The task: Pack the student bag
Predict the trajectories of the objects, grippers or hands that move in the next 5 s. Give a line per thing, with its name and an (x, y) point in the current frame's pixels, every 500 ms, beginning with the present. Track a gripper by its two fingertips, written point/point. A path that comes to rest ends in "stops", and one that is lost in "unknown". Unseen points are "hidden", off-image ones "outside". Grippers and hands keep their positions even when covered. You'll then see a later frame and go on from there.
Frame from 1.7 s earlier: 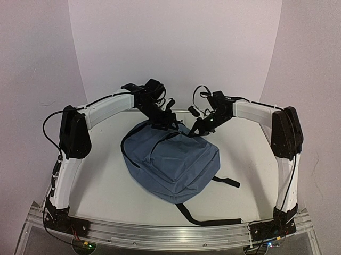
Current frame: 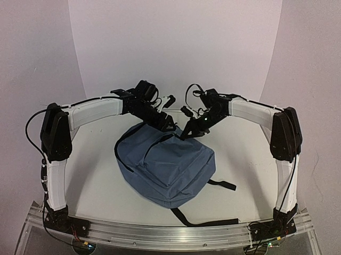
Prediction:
robot's left gripper: (166, 125)/(176, 129) (166, 125)/(175, 129) (164, 127)/(173, 131) (160, 127)/(170, 132) (164, 131)/(171, 138) (166, 130)/(173, 138) (167, 130)/(174, 138) (169, 138)/(173, 146) (179, 140)/(184, 145) (173, 141)/(181, 143) (171, 141)/(171, 141)
robot's right gripper: (179, 138)/(181, 138) (177, 144)/(180, 144) (177, 146)/(179, 145) (174, 143)/(174, 143) (170, 136)/(170, 136) (174, 133)/(174, 133) (176, 129)/(178, 132) (186, 125)/(190, 128) (183, 131)/(187, 134) (178, 136)/(182, 138) (180, 136)/(180, 136)

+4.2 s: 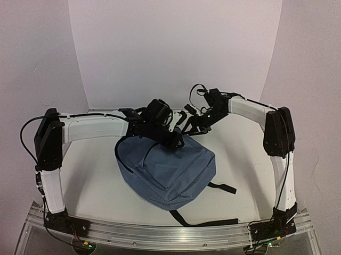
blue backpack: (165, 165) (165, 165) (163, 165) (167, 163) (169, 162) (169, 161) (170, 161) (175, 156) (177, 156) (177, 156) (174, 139)
robot's left gripper: (177, 142)/(183, 145) (172, 141)/(179, 141) (170, 142)/(170, 142) (165, 144)/(165, 144) (169, 144)/(169, 144) (169, 143)/(169, 143) (166, 146)/(166, 146) (150, 158)/(150, 158) (141, 159)/(149, 156) (117, 147)/(132, 140) (135, 129)/(149, 126)
robot's right gripper: (180, 133)/(185, 135) (179, 136)/(181, 137) (181, 135)/(181, 135) (187, 133)/(187, 133) (181, 124)/(185, 126) (173, 134)/(178, 134) (176, 133)/(176, 133) (182, 129)/(182, 129) (185, 130)/(186, 130) (189, 123)/(196, 124) (209, 150)/(216, 147)

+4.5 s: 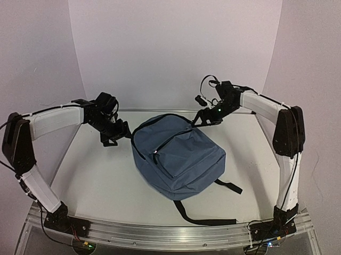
blue backpack: (177, 156) (174, 138) (171, 120) (168, 102) (134, 112) (147, 109) (148, 109) (150, 113) (151, 115) (152, 115) (151, 112)
robot's left gripper: (118, 144)/(132, 137) (136, 130)/(149, 127) (147, 129)/(147, 129) (161, 72)/(161, 72) (131, 86)/(131, 86) (159, 81)/(159, 80) (159, 79)/(160, 78) (126, 71)/(137, 53) (126, 81)/(134, 69) (138, 90)/(143, 81) (146, 68)/(146, 68)
robot's right gripper: (190, 126)/(198, 126) (210, 151)/(217, 148) (206, 157)/(214, 156) (207, 137)/(217, 136) (204, 127)/(212, 130) (165, 105)/(171, 99) (147, 108)/(153, 104) (155, 109)/(155, 109) (162, 114)/(162, 114) (163, 115)/(163, 115) (165, 112)/(165, 112)

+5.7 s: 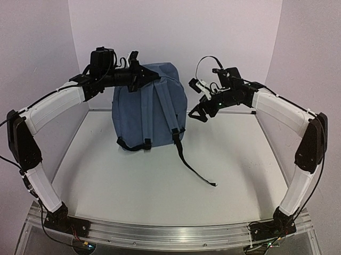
blue backpack: (150, 106) (159, 104) (167, 102) (176, 100) (177, 116) (175, 137) (174, 144) (172, 148) (169, 154) (173, 167) (167, 169)
robot's left gripper: (159, 74)/(159, 74) (173, 73)/(173, 73) (174, 65)/(174, 65) (170, 78)/(170, 78) (157, 99)/(157, 99) (162, 145)/(170, 140) (121, 119)/(136, 108) (126, 112)/(134, 104) (133, 136)/(141, 128) (133, 155)/(142, 148) (132, 147)/(142, 140)
robot's right gripper: (187, 117)/(195, 104) (181, 142)/(183, 132) (161, 150)/(163, 144) (159, 117)/(166, 110) (190, 175)/(188, 160) (213, 157)/(217, 148) (215, 138)/(225, 137) (208, 127)/(216, 127) (196, 132)/(203, 131) (192, 141)/(200, 140) (192, 146)/(201, 145)

